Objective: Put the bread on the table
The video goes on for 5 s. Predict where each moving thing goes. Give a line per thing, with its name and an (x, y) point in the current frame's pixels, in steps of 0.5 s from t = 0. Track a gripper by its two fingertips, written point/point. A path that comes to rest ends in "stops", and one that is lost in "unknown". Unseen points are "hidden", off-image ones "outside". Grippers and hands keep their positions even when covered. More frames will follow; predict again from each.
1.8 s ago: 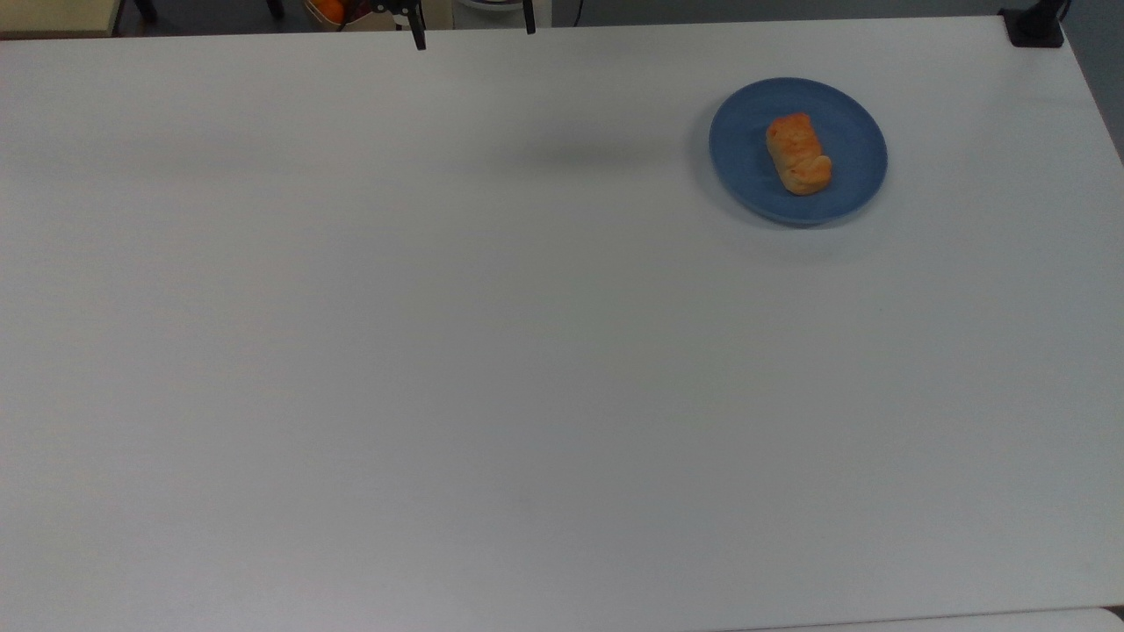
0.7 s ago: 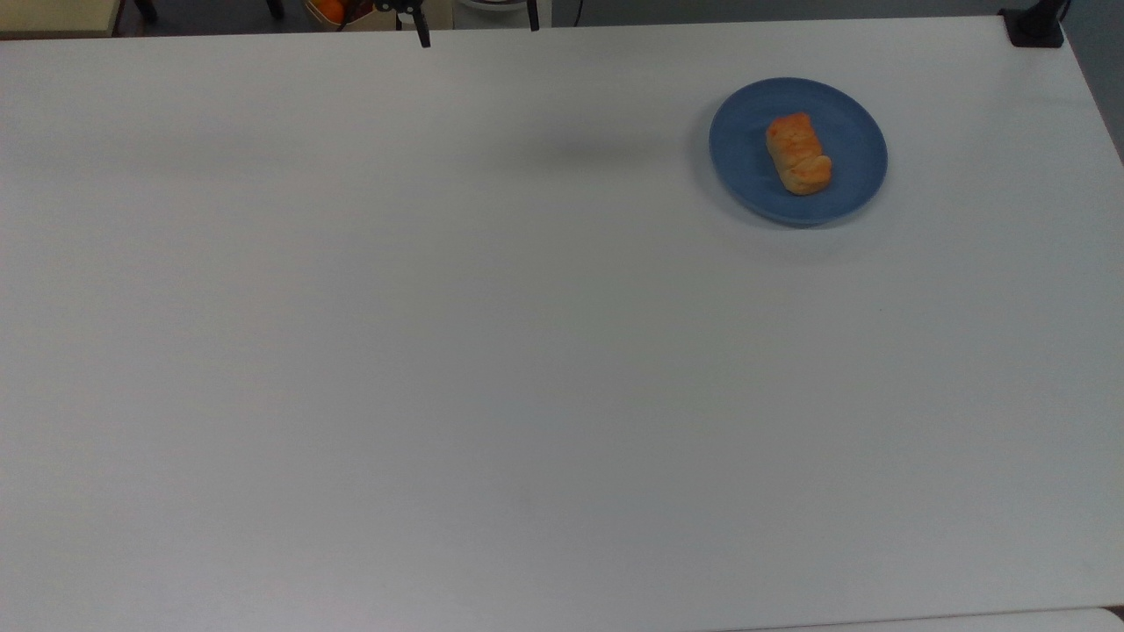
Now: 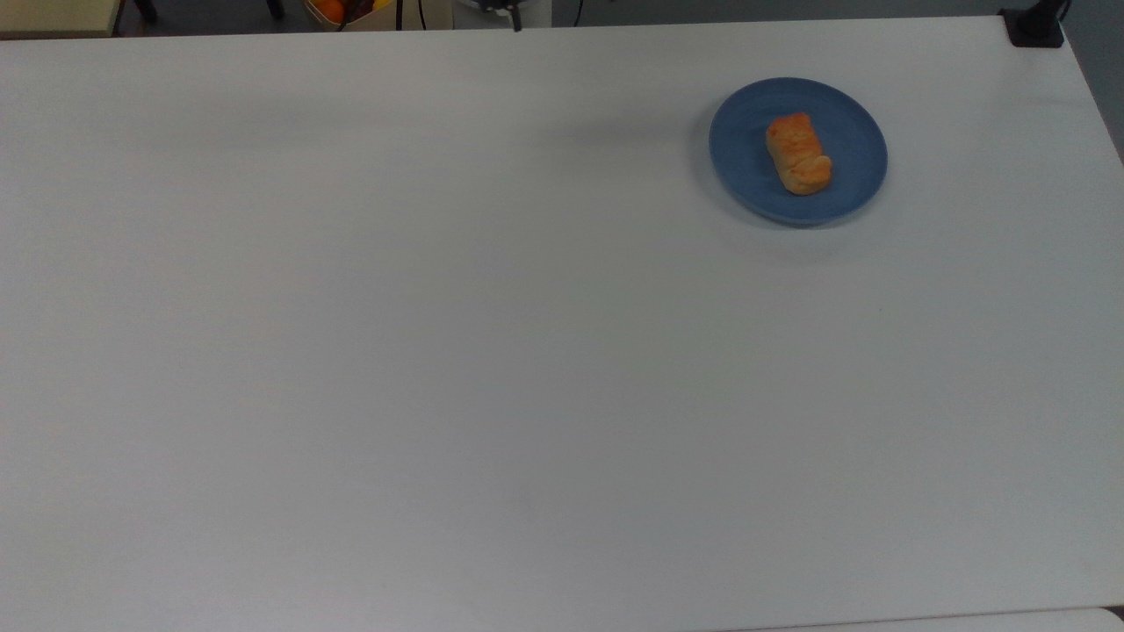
golden bread loaf: (799, 153) (799, 153) (799, 153) (799, 153) (799, 153) (797, 155) (791, 161) (757, 175) (654, 202) (475, 249) (289, 282)
black two-finger gripper: (518, 30)/(611, 2) (653, 13)/(742, 3) (747, 52)/(832, 35) (754, 101)/(833, 87) (761, 149)/(835, 138) (768, 158)/(824, 148) (769, 165)/(811, 156) (736, 178)/(777, 170) (631, 202)/(676, 196) (452, 245)/(501, 247) (261, 274)/(313, 280)

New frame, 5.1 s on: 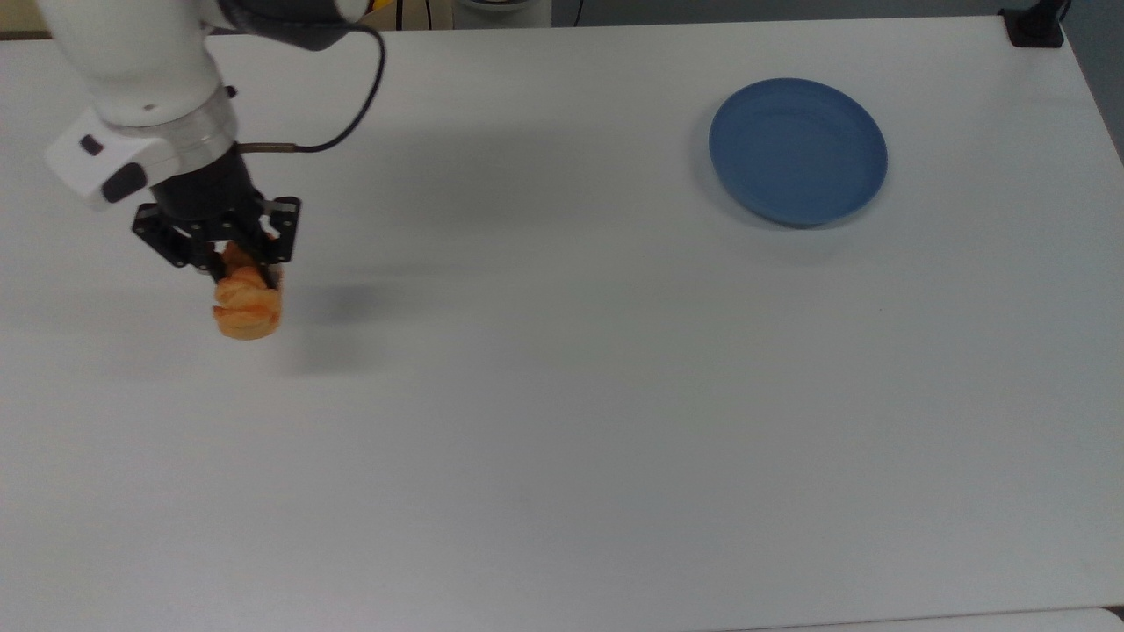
golden bread loaf: (249, 288) (161, 346) (137, 392) (137, 402) stops
black two-finger gripper: (220, 279)/(272, 286) (131, 338)/(184, 347) (111, 383)/(160, 392) (102, 395)/(166, 402) (68, 383)/(165, 387) (27, 314)/(131, 328) (106, 154)/(196, 171) (302, 33)/(390, 4) outside outside outside

